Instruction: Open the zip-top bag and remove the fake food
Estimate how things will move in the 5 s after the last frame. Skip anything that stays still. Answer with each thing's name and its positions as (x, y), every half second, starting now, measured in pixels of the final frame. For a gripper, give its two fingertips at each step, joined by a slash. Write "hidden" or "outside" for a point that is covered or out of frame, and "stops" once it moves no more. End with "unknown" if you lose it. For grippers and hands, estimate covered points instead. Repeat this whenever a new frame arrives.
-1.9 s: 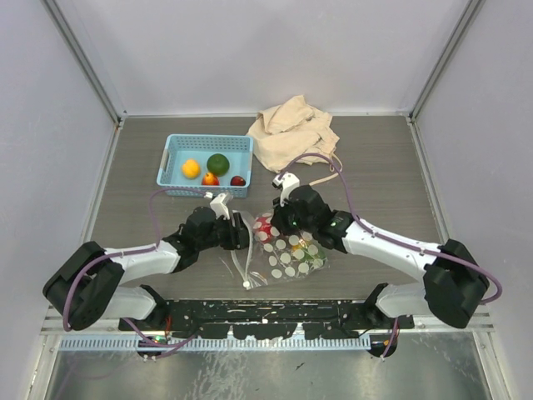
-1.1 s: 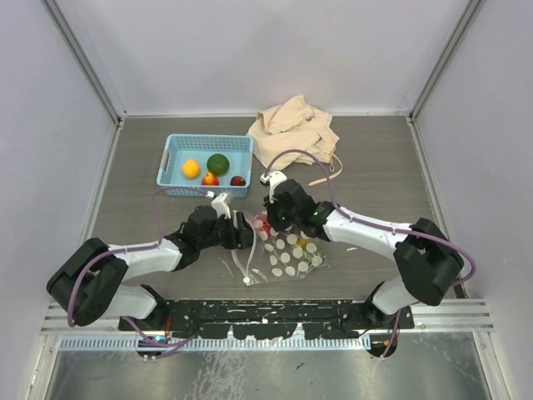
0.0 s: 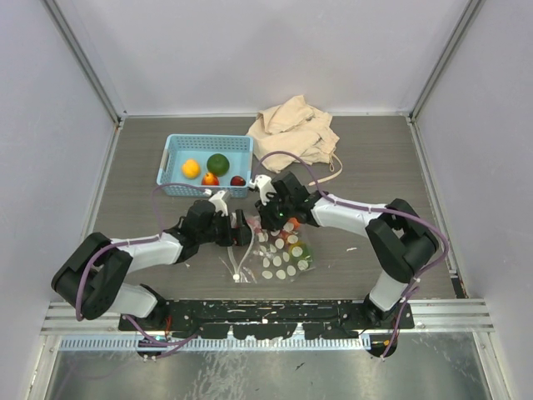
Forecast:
bright red fake apple: (250, 231) (248, 238) (246, 246) stops
dark maroon fake apple: (277, 236) (277, 236) (277, 237) (277, 237) (277, 238) (277, 237) (278, 237) (279, 237) hidden (288, 238) (288, 237)
green and orange fake mango: (298, 249) (299, 249) (300, 248) (300, 249) (301, 249) (302, 250) (304, 251) (307, 252) (306, 248) (310, 247) (311, 247)
robot's left gripper: (240, 237)/(258, 237) (242, 237)/(259, 237) (244, 236)/(262, 236) (243, 235)/(261, 236) (237, 242)/(257, 243) (233, 250)/(254, 252) (237, 249)/(255, 250) stops
robot's right gripper: (261, 227)/(264, 224) (258, 220)/(261, 217) (251, 226)/(253, 224) (254, 226)/(256, 224) (254, 226)/(256, 224) (254, 226)/(256, 224) (259, 225)/(265, 220) (269, 243)/(276, 235) (243, 268)/(256, 261) (233, 261)/(246, 259) (235, 265)/(249, 262)

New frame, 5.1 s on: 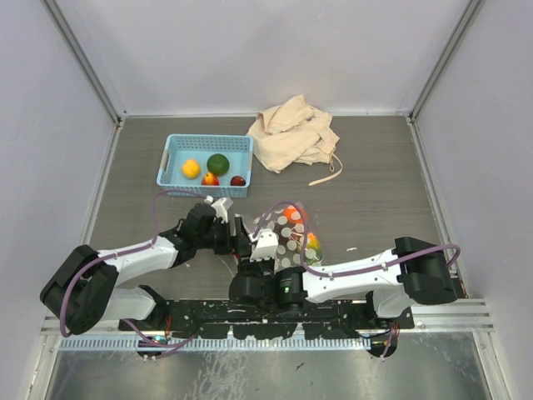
clear polka-dot zip-top bag: (279, 241) (280, 239) (283, 238) (287, 238) (290, 238) (293, 238) stops
bright red fake apple: (245, 248) (245, 248) (247, 249) (241, 234) (228, 208) (215, 182) (199, 167) stops
dark maroon fake apple: (288, 237) (289, 236) (291, 235) (293, 233) (295, 230) (298, 227) stops
fake orange: (295, 214) (294, 214) (296, 214) (298, 212) (300, 210) (302, 208) stops
green and orange fake mango: (311, 247) (312, 246) (314, 245) (317, 243) (321, 242) (325, 241) stops
yellow fake lemon: (191, 168) (191, 168) (191, 168) (191, 168) (191, 168) (191, 168) hidden hidden (184, 170) (180, 174) (178, 175)
red and yellow fake fruit: (210, 181) (210, 181) (210, 181) (210, 181) (210, 181) (210, 181) (210, 181) (217, 181) (224, 181) stops
robot's left gripper: (240, 249)/(257, 248) (240, 249)/(257, 248) (240, 249)/(257, 248) (242, 248)/(257, 247) (236, 228)/(246, 224) (210, 188)/(219, 178) (191, 172)/(206, 159) (183, 172)/(202, 155) (180, 173)/(200, 156) (186, 179)/(204, 167) (196, 191)/(212, 185)
robot's right gripper: (240, 264)/(254, 262) (247, 258)/(259, 257) (258, 258)/(259, 258) (274, 254)/(275, 254) (282, 248)/(282, 248) (284, 244)/(284, 244) stops

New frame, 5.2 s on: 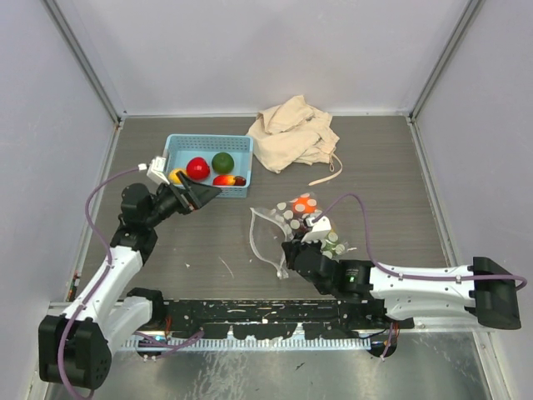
dark maroon fake apple: (301, 224) (301, 225) (301, 225) (299, 227) (296, 230) (293, 235) (291, 238) stops
fake orange: (305, 204) (305, 205) (304, 205) (304, 207) (302, 210) (297, 215) (296, 217) stops
green and orange fake mango: (330, 239) (330, 239) (330, 239) (331, 239) (329, 241) (327, 244) (325, 245) (324, 245) stops
robot's left gripper: (208, 194)/(221, 189) (235, 221)/(247, 226) (243, 232)/(253, 236) (257, 243)/(266, 245) (267, 243)/(276, 245) (268, 242)/(278, 244) stops
robot's right gripper: (284, 243)/(285, 243) (286, 244)/(287, 244) (284, 247)/(285, 247) (282, 248)/(283, 248) (274, 252)/(274, 252) (280, 239)/(294, 231) (306, 211)/(316, 209) (303, 220)/(304, 220) (301, 221)/(302, 221) (301, 225)/(302, 224) (297, 230)/(298, 229)

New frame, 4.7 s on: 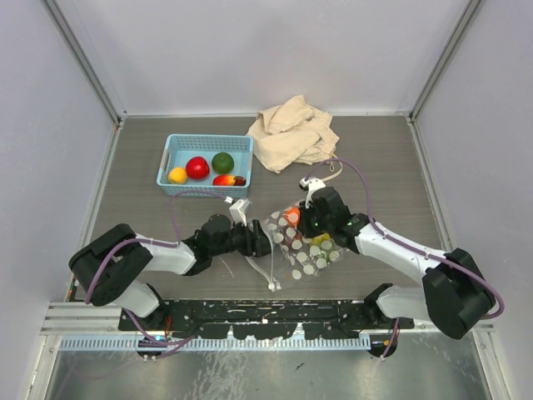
dark maroon fake apple: (291, 238) (287, 239) (285, 239) (284, 239) (283, 239) (281, 240) (276, 241) (273, 242) (269, 244) stops
robot's left gripper: (268, 244)/(279, 246) (265, 245)/(280, 248) (263, 247)/(279, 250) (263, 246)/(278, 250) (263, 247)/(277, 250) (262, 248)/(275, 250) (260, 246)/(278, 251) (261, 247)/(278, 252) (259, 247)/(277, 253) stops
robot's right gripper: (299, 227)/(300, 227) (295, 231)/(295, 231) (293, 228)/(294, 228) (291, 221)/(292, 221) (285, 217)/(287, 217) (284, 223)/(285, 223) (279, 230)/(280, 230) (273, 231)/(273, 230) (271, 233)/(272, 233) (269, 233)/(270, 233) (270, 227)/(278, 223)

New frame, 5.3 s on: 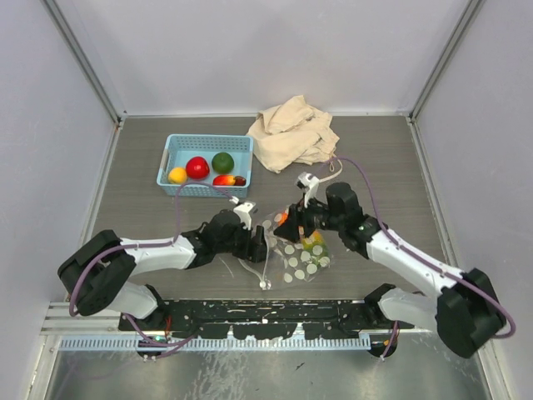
dark maroon fake apple: (266, 245) (266, 245) (266, 245) (265, 244) (260, 241) (252, 232) (232, 211) (215, 191) (199, 171) (187, 164) (187, 160)
green and orange fake mango: (313, 245) (316, 248) (317, 249) (320, 250) (326, 250) stops
robot's left gripper: (254, 248)/(270, 254) (255, 249)/(271, 255) (256, 250)/(272, 256) (254, 250)/(270, 256) (251, 244)/(266, 248) (249, 241)/(261, 242) (224, 215)/(235, 210) (213, 196)/(224, 187) (194, 180)/(209, 168) (179, 168)/(196, 156) (171, 166)/(195, 153)
robot's right gripper: (274, 232)/(284, 222) (276, 254)/(285, 245) (271, 251)/(274, 248) (275, 243)/(275, 243) (283, 247)/(283, 247) stops

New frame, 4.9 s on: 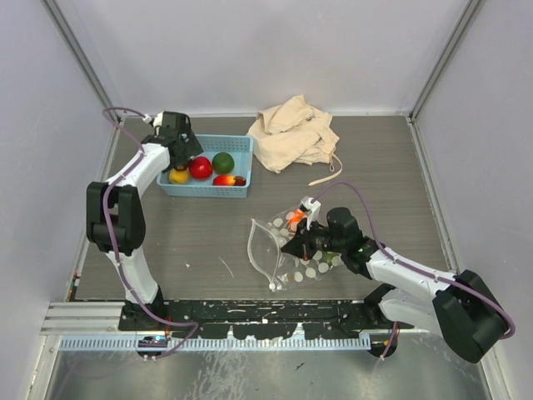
dark maroon fake apple: (183, 162) (202, 152) stops
fake orange: (297, 219) (297, 219) (297, 221) (297, 223) (295, 226) (293, 228) (296, 230) (298, 232) (294, 233) (289, 238) (285, 244)
green and orange fake mango: (328, 250) (328, 250) (327, 252) (327, 254) (322, 257) (316, 259) stops
robot's left gripper: (171, 166)/(195, 153) (174, 168)/(198, 154) (231, 211)/(243, 210) (257, 246)/(261, 247) (268, 254)/(273, 255) (269, 251)/(276, 252) (269, 250)/(277, 252) (271, 251)/(278, 253) (269, 252)/(279, 254) (267, 249)/(281, 252) (267, 246)/(283, 250)
robot's right gripper: (282, 248)/(282, 248) (282, 248)/(282, 248) (282, 247)/(282, 247) (283, 249)/(284, 249) (282, 248)/(282, 248) (276, 249)/(279, 243) (303, 214)/(309, 212) (309, 221)/(310, 221) (302, 222)/(303, 222) (300, 231)/(301, 230) (290, 237)/(291, 237)

